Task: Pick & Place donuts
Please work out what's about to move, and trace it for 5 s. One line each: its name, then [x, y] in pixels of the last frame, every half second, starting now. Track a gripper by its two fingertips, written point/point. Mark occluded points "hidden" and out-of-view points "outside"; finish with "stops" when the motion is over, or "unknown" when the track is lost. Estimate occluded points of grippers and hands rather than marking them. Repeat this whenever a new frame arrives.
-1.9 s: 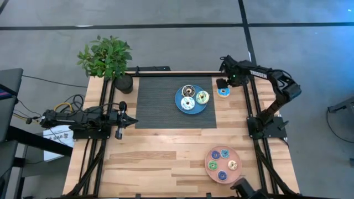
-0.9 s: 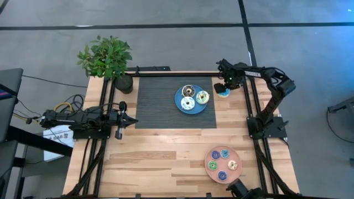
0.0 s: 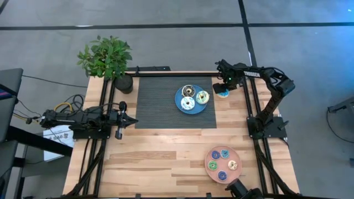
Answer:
blue frosted donut: [223, 92] [219, 92] [215, 95] [209, 91] [195, 93] [192, 96] stops
robot's right gripper: [223, 92]/[227, 91] [220, 90]/[223, 89] [212, 96]/[215, 95] [210, 88]/[213, 87] [190, 93]/[193, 91] [192, 94]/[194, 93] [192, 94]/[197, 91] [192, 95]/[199, 91] [193, 87]/[200, 82] [196, 99]/[201, 95] [201, 121]/[201, 121]

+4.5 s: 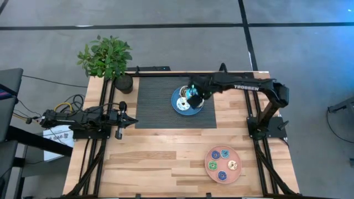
robot's right gripper: [196, 99]/[201, 95] [201, 121]/[201, 121] [218, 121]/[218, 120] [214, 118]/[214, 118] [219, 118]/[219, 118] [224, 117]/[224, 117] [221, 118]/[221, 118] stops

